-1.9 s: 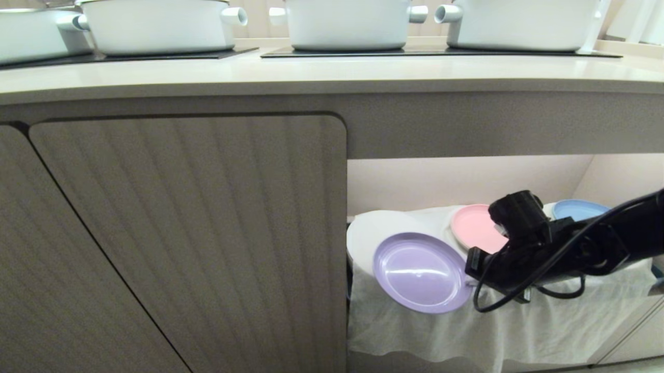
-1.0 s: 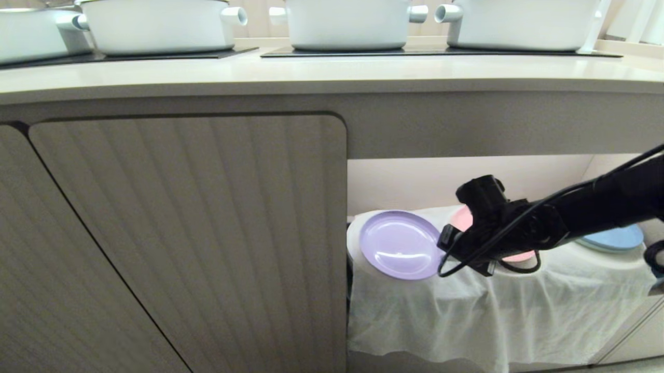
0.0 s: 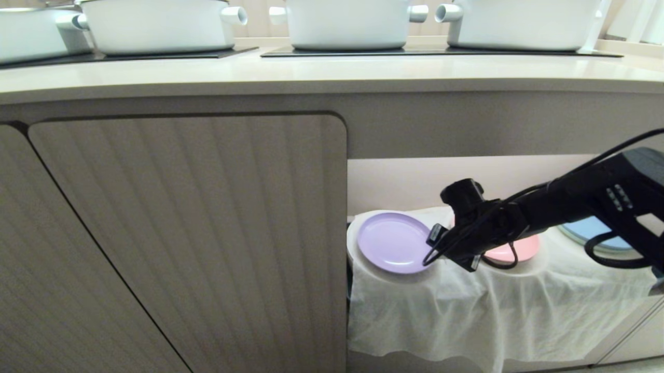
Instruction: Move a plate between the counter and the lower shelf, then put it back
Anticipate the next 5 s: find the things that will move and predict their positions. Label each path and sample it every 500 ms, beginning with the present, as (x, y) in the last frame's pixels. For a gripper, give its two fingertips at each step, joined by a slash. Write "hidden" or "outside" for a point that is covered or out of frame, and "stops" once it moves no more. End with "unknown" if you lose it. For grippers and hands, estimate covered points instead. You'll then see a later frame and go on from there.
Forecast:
robot's right gripper: (435, 257)/(436, 257) (434, 255)/(435, 256) (433, 256)/(434, 257) (433, 257)/(434, 258) (422, 249)/(444, 263) (419, 246)/(450, 266) (418, 244)/(453, 266) (421, 248)/(458, 271) (423, 252)/(463, 273) (433, 260)/(462, 276) (453, 277)/(455, 278)

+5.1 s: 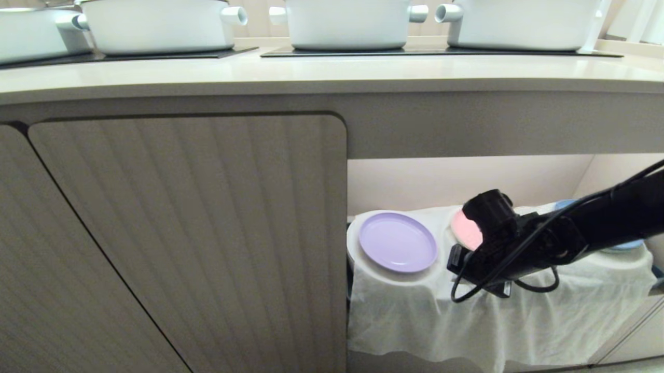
robot's right gripper: (455, 282)/(457, 283) (469, 296)/(470, 297) (489, 325)/(491, 326) (517, 352)/(520, 353) (536, 340)/(538, 341) (590, 320)/(592, 320) (641, 328)/(644, 328) outside outside outside outside

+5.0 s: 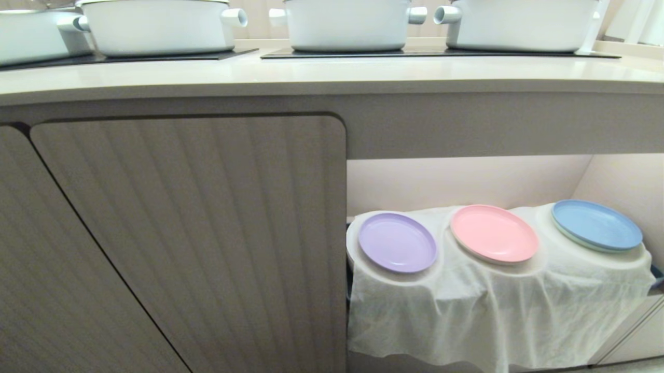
robot's right gripper: outside outside outside outside outside (556, 261)/(558, 260) (469, 265)/(470, 264) (440, 262)/(441, 262) (435, 263)/(436, 263) (435, 257)/(436, 257) (434, 250)/(435, 250)

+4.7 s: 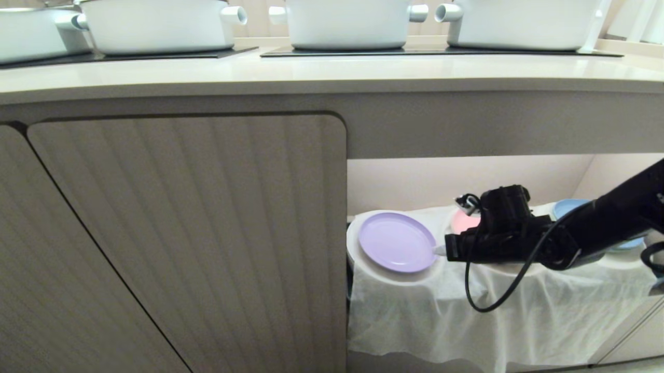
robot's right gripper: (434, 253)/(436, 253) (436, 252)/(437, 252) (434, 250)/(435, 251) (429, 249)/(438, 251) (421, 245)/(445, 249) (419, 247)/(449, 251) (411, 244)/(443, 248) (408, 241)/(440, 244) (406, 241)/(438, 245) stops

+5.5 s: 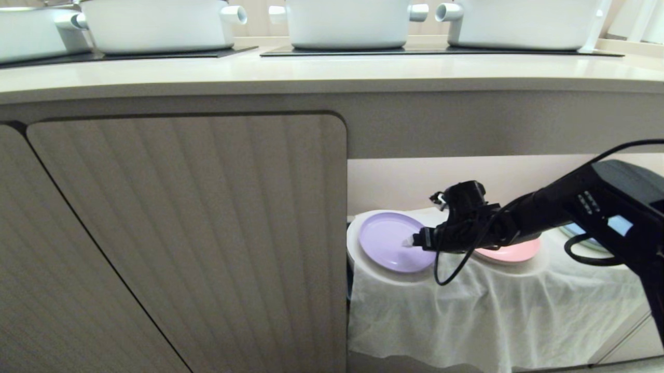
purple plate: (398, 242) (398, 242) (397, 242) (396, 242) (396, 242) (395, 242) (390, 242) (385, 242) (385, 244) (387, 247) (391, 251)
robot's right gripper: (403, 246)/(435, 249) (403, 246)/(435, 249) (401, 244)/(433, 247) (399, 246)/(431, 248) (399, 248)/(432, 250) (399, 249)/(432, 250) (402, 250)/(430, 251) (413, 249)/(417, 249) (415, 249)/(418, 249) (419, 252)/(422, 252) (424, 251)/(427, 252)

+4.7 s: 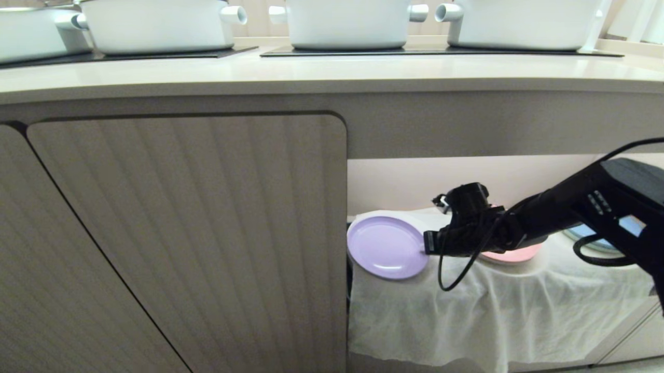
purple plate: (388, 248) (394, 253) (398, 262) (405, 273) (411, 282) (418, 291) (433, 309) (451, 331) (470, 349) (483, 361) (487, 366)
robot's right gripper: (421, 251)/(424, 252) (428, 255)/(431, 255) (434, 260)/(437, 260) (441, 264)/(443, 264) (448, 268)/(450, 268) (455, 273)/(457, 273) (472, 289)/(475, 289) (497, 320)/(500, 320) (517, 339)/(520, 339) (533, 354)/(536, 354) (544, 369)/(547, 369)

